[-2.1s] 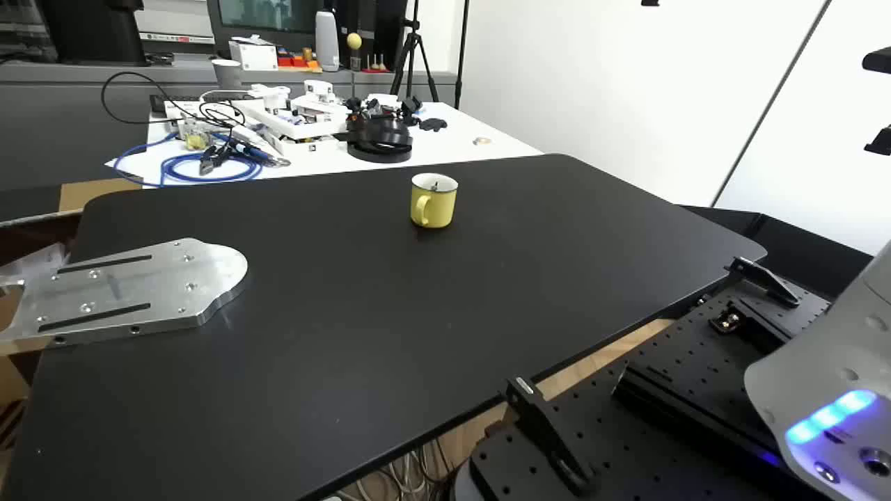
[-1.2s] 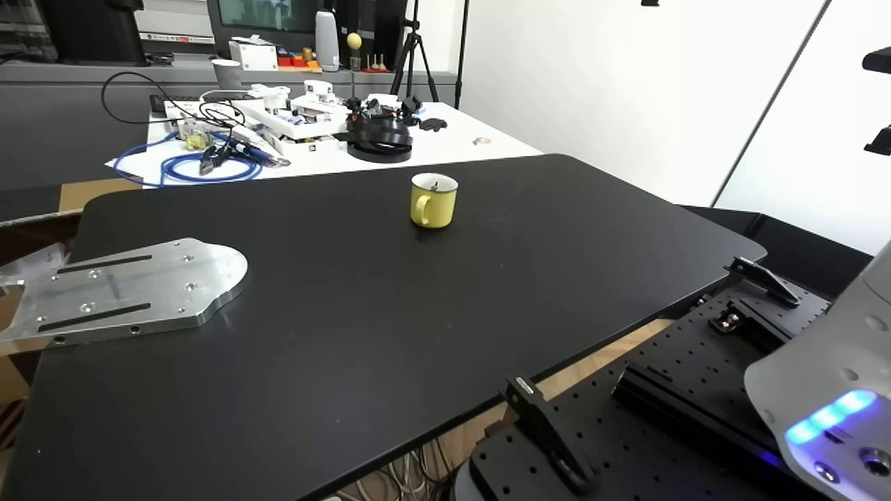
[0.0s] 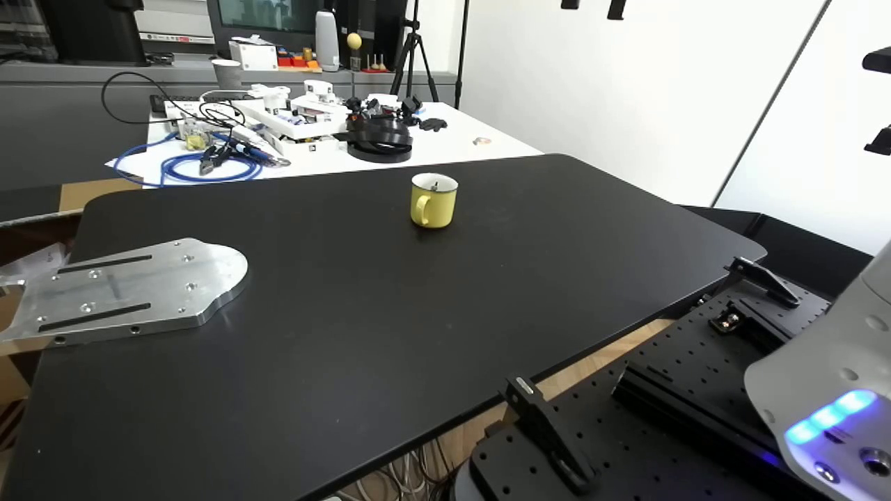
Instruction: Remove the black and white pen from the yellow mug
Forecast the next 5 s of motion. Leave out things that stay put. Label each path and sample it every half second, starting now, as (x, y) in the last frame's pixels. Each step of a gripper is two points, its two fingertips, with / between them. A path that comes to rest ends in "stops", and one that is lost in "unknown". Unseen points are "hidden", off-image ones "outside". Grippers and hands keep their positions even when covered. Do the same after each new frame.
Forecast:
gripper: (610, 19)/(568, 9) (552, 27)/(510, 19) (499, 41)/(457, 43) (481, 63)/(436, 70) (470, 94)/(426, 102) (468, 107)/(424, 116) (467, 107)/(424, 116) (466, 116)/(424, 125) (447, 130)/(404, 137) (450, 147)/(408, 156) (456, 158)/(416, 169)

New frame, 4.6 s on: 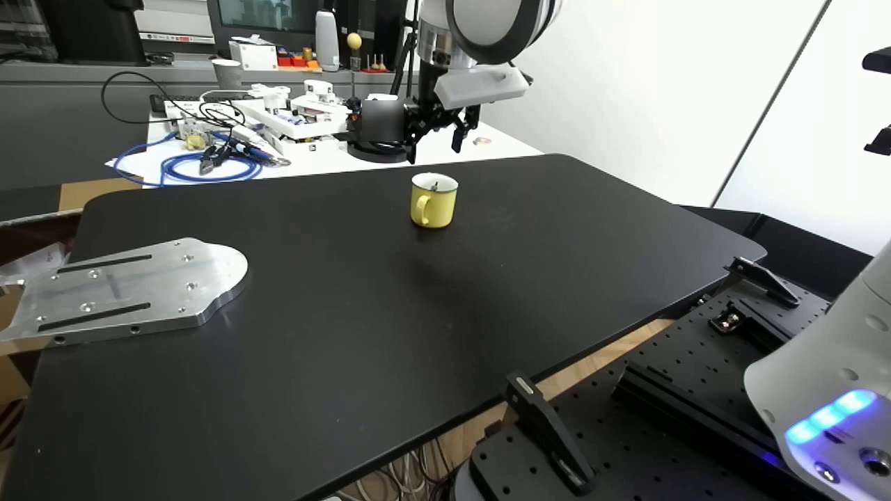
black and white pen: (433, 200) (433, 200) (433, 200) (433, 200) (434, 199) (435, 196) (442, 176) (452, 148) (466, 138) (497, 161) (528, 183)
gripper: (452, 149)/(411, 159) (456, 161)/(416, 172) (457, 168)/(417, 179) (449, 175)/(424, 183) (440, 182)/(435, 183) (443, 178)/(441, 179) (450, 150)/(448, 150) (458, 118)/(456, 118) (471, 97)/(468, 97) (496, 116)/(493, 116) (531, 151)/(528, 151)

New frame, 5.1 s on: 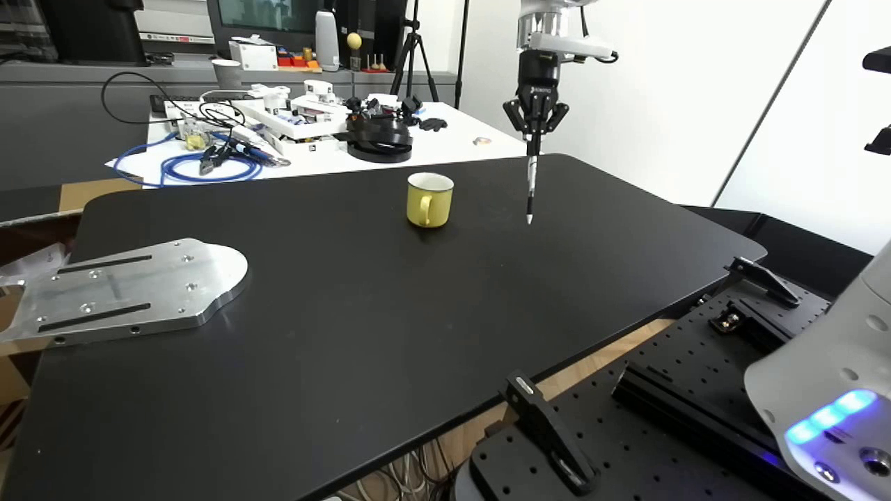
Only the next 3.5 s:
black and white pen: (532, 186) (538, 206) (541, 222) (530, 220) (528, 226) (529, 232) (533, 235) (538, 238)
gripper: (534, 155)/(531, 155) (544, 187)/(542, 187) (535, 194)/(533, 194) (522, 194)/(520, 195) (517, 203)/(515, 203) (516, 209)/(514, 210) (523, 208)/(509, 210) (531, 197)/(500, 201)

